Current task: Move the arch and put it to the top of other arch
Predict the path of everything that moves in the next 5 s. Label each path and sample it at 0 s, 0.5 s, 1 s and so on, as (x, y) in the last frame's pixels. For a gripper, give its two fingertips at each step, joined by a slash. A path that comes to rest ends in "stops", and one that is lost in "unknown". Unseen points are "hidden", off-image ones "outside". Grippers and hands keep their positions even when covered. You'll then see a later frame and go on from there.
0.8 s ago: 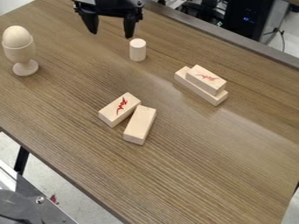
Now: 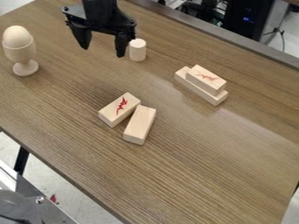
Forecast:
wooden block with red logo: (119, 109) (119, 109) (119, 109) (119, 109) (119, 110) (142, 94) (180, 66) (199, 61) (206, 60) (209, 65) (210, 69)
black robot gripper: (85, 49)/(120, 57) (91, 70)/(124, 80) (97, 91)/(129, 104) (100, 104)/(129, 117) (102, 110)/(126, 122) (127, 97)/(149, 106) (164, 71)/(190, 78) (188, 72)/(213, 67) (200, 73)/(221, 59) (207, 78)/(225, 65) (211, 81)/(228, 68)

